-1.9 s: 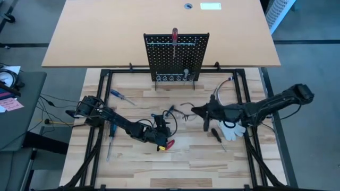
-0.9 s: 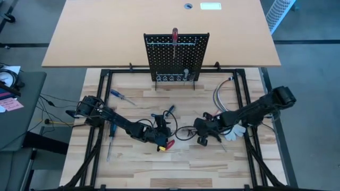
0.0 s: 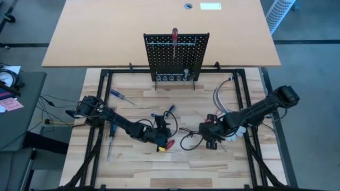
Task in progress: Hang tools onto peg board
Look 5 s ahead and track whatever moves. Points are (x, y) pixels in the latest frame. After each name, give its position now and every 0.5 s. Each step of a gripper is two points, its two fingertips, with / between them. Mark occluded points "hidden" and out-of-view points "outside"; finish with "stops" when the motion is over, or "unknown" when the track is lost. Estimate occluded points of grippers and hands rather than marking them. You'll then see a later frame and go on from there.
coiled black cable: (192, 132) (193, 133) (193, 133) (191, 126) (193, 99) (195, 71) (193, 60) (191, 56) stops
robot's right gripper: (204, 137)/(205, 131) (203, 136)/(203, 133) (202, 137)/(202, 137) (201, 130)/(201, 129) (198, 106)/(198, 105) (198, 80)/(198, 80) (193, 70)/(193, 69) (196, 68)/(196, 68) (198, 66)/(198, 65) (199, 72)/(201, 68) (207, 94)/(209, 88)

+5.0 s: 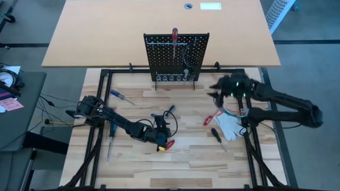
red T-handle hex key: (205, 118) (204, 119) (204, 119) (199, 121) (191, 125) stops
blue T-handle hex key: (154, 125) (154, 125) (154, 125) (154, 125) (154, 125) (154, 125) (154, 125) (154, 121) (152, 118) (148, 117) (148, 117)
robot's left gripper: (171, 124)/(171, 133) (171, 124)/(171, 133) (171, 124)/(171, 133) (171, 124)/(171, 133) (170, 124)/(170, 133) (155, 114)/(158, 122) (165, 110)/(167, 117) (170, 109)/(173, 115) (172, 113)/(173, 116) (169, 111)/(172, 118) (136, 100)/(138, 108)
robot's right gripper: (207, 94)/(209, 88) (204, 124)/(204, 117) (208, 125)/(208, 118) (206, 126)/(205, 119) (198, 127)/(198, 120) (184, 130)/(184, 123) stops

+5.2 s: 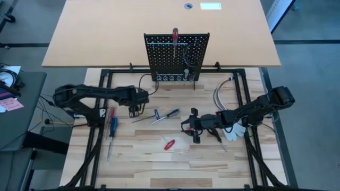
blue-handled screwdriver: hidden hidden (131, 104) (134, 105) (138, 107) (139, 107) (140, 107) (152, 106) (171, 84) (181, 64) (182, 52)
robot's left gripper: (134, 99)/(134, 106) (132, 102)/(132, 105) (151, 106)/(151, 109) (146, 106)/(146, 111) (136, 104)/(139, 109) (138, 108)/(141, 112) (137, 108)/(140, 113) stops
robot's right gripper: (181, 131)/(181, 124) (182, 132)/(182, 125) (182, 132)/(181, 125) (173, 119)/(174, 111) (155, 119)/(156, 112) (147, 112)/(148, 107) (151, 109)/(151, 109) (169, 109)/(170, 108) (177, 99)/(177, 99) (183, 72)/(183, 72) (180, 61)/(181, 61)

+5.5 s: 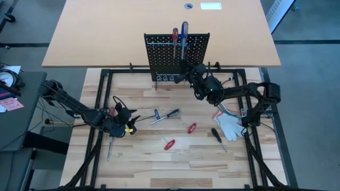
ratchet wrench: (165, 116) (165, 116) (165, 116) (165, 116) (165, 116) (165, 116) (165, 116) (166, 117) (164, 114) (158, 109) (159, 107)
robot's left gripper: (138, 111)/(141, 116) (138, 111)/(141, 116) (138, 111)/(141, 116) (138, 111)/(141, 116) (138, 111)/(141, 116) (147, 117)/(149, 122) (156, 121)/(157, 126) (154, 123)/(154, 124) (154, 122)/(154, 122) (149, 117)/(149, 117) (151, 115)/(151, 115)
robot's right gripper: (181, 58)/(182, 58) (181, 57)/(182, 57) (178, 62)/(181, 61) (171, 78)/(178, 73) (178, 114)/(180, 107) (178, 134)/(178, 127) (185, 133)/(185, 127) (185, 134)/(185, 127) (187, 134)/(187, 127) (186, 132)/(186, 125) (173, 131)/(173, 124)

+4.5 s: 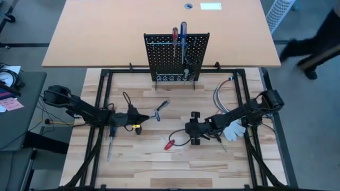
ratchet wrench: (158, 109) (159, 107) (161, 114) (166, 120) (167, 120) (172, 110) (183, 85) (183, 79) (183, 75) stops
robot's left gripper: (149, 117)/(149, 117) (151, 115)/(151, 115) (154, 121)/(154, 121) (159, 126)/(159, 126) (159, 126)/(159, 126) (159, 125)/(159, 126) (158, 122)/(159, 126) stops
robot's right gripper: (186, 132)/(186, 125) (173, 131)/(173, 124) (177, 124)/(178, 116) (176, 123)/(176, 113) (169, 122)/(169, 112) (165, 118)/(165, 113) (178, 82)/(181, 78) (177, 74)/(181, 71) (178, 72)/(180, 68) (177, 72)/(179, 69) (173, 76)/(177, 70)

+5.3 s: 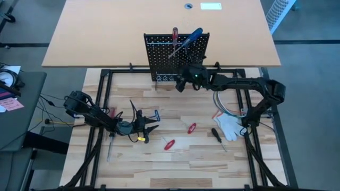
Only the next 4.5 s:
robot's right gripper: (173, 77)/(179, 68) (169, 90)/(173, 79) (182, 69)/(191, 59) (202, 37)/(211, 29) (195, 36)/(201, 30) (195, 35)/(198, 31) (196, 30)/(198, 27) (198, 26)/(200, 23) (192, 35)/(194, 31) (187, 31)/(189, 27)

